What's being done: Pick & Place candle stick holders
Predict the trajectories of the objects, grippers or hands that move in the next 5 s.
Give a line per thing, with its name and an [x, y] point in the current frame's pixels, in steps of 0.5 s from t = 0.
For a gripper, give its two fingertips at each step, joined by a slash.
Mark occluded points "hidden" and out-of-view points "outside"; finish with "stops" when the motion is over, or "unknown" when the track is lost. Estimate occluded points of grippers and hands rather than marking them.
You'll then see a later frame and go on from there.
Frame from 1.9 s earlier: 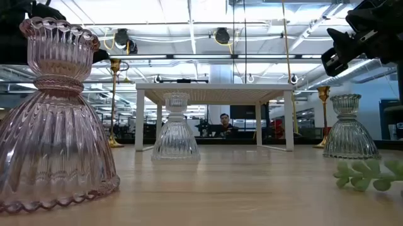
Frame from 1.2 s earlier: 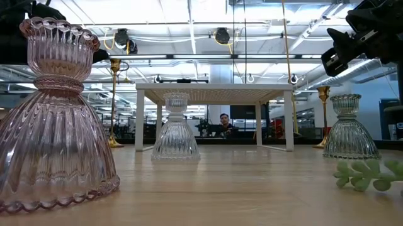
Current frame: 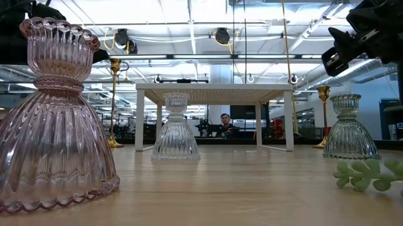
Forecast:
robot's left gripper: [109, 56]/[107, 55] [109, 57]/[107, 55] [109, 57]/[107, 55] [109, 56]/[107, 55] [109, 56]/[107, 55] [109, 56]/[107, 55] [109, 55]/[107, 53] [110, 50]/[109, 47] [110, 73]/[112, 71] [104, 90]/[113, 87] [109, 95]/[119, 93]
robot's right gripper: [352, 26]/[335, 40] [354, 25]/[336, 39] [354, 25]/[336, 39] [354, 25]/[336, 39] [354, 25]/[336, 39] [354, 25]/[336, 39] [339, 31]/[325, 43] [330, 36]/[318, 46] [307, 50]/[303, 57] [302, 49]/[299, 54] [298, 48]/[296, 51]

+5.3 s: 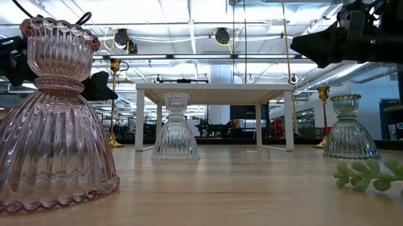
tall gold candlestick holder: [114, 104] [113, 101] [118, 89] [130, 66] [141, 44] [160, 42] [170, 50] stops
robot's left gripper: [111, 99]/[120, 98] [118, 97]/[119, 97] [123, 82]/[124, 82] [135, 63]/[135, 63] [142, 36]/[143, 36] [168, 33]/[168, 33] [174, 49]/[174, 49] [172, 53]/[175, 52] [168, 50]/[174, 47] [147, 40]/[150, 36] [116, 61]/[109, 56]

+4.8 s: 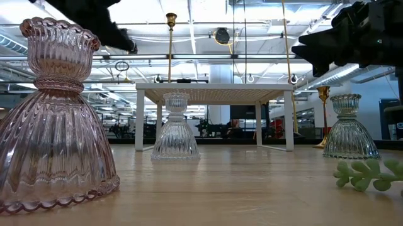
tall gold candlestick holder: hidden hidden hidden hidden hidden hidden hidden [182, 13] [211, 21] [214, 37] [209, 45]
robot's left gripper: [132, 52]/[129, 48] [75, 61]/[50, 52] [14, 66]/outside outside outside outside outside outside outside [209, 16]/[210, 16] [208, 33]/[208, 33]
robot's right gripper: [304, 50]/[298, 57] [304, 50]/[298, 57] [304, 49]/[298, 56] [304, 50]/[298, 57] [304, 50]/[298, 57] [304, 49]/[298, 57] [304, 41]/[298, 49] [300, 48]/[295, 54] [299, 52]/[294, 58] [299, 56]/[294, 62] [299, 59]/[295, 64]

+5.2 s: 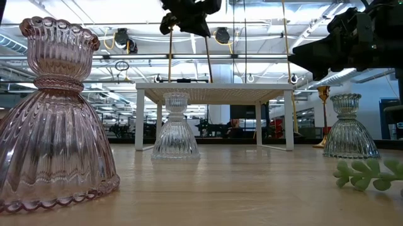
robot's left gripper: [207, 35]/[208, 35] [205, 38]/[206, 37] [204, 38]/[208, 37] [204, 37]/[209, 35] [206, 36]/[211, 34] [202, 21]/[207, 20] outside outside outside outside outside
robot's right gripper: [299, 59]/[295, 65] [299, 61]/[295, 66] [299, 60]/[295, 66] [299, 60]/[295, 66] [299, 60]/[295, 66] [299, 61]/[295, 66] [299, 61]/[295, 67] [295, 71]/[292, 74] [299, 76]/[298, 78] [315, 88]/[316, 91] [328, 98]/[334, 100]

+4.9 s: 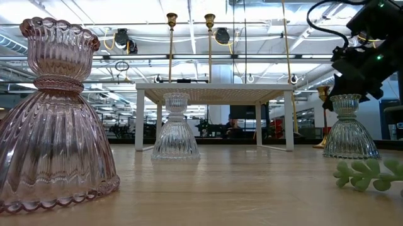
short gold candlestick holder: [325, 117] [324, 117] [319, 115] [310, 110] [306, 109] [322, 126] [332, 136] [332, 136] [333, 136] [335, 136] [335, 134]
robot's right gripper: [326, 97]/[332, 99] [327, 97]/[335, 97] [317, 98]/[325, 98] [321, 99]/[322, 99] [307, 71]/[307, 71] [301, 72]/[303, 72] [306, 94]/[311, 93] [323, 110]/[327, 108] [323, 127]/[327, 124] [325, 136]/[328, 134] [327, 131]/[327, 130]

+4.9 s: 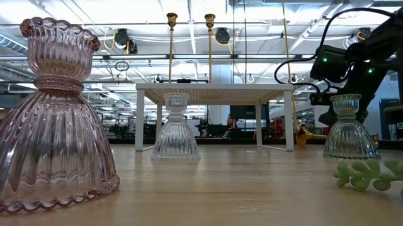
short gold candlestick holder: [336, 137] [323, 111] [307, 78] [304, 65] [300, 64] [304, 68] [304, 54] [300, 52] [294, 60] [290, 62] [291, 54]
green glass candle holder: [350, 127] [350, 127] [350, 127] [350, 127] [350, 127] [362, 126] [370, 126] stops
robot's left gripper: outside outside outside outside [216, 4]/[216, 5] [263, 27]/[264, 29] [266, 31]/[267, 32] [274, 16]/[275, 16] [253, 13]/[253, 13] [266, 45]/[264, 47] [274, 55]/[273, 59]
robot's right gripper: [328, 134]/[328, 133] [320, 112]/[320, 112] [298, 70]/[298, 71] [288, 62]/[288, 62] [277, 67]/[278, 68] [288, 81]/[288, 82] [286, 59]/[286, 60] [278, 63]/[278, 64] [275, 67]/[275, 68] [269, 68]/[269, 69] [272, 57]/[272, 58]

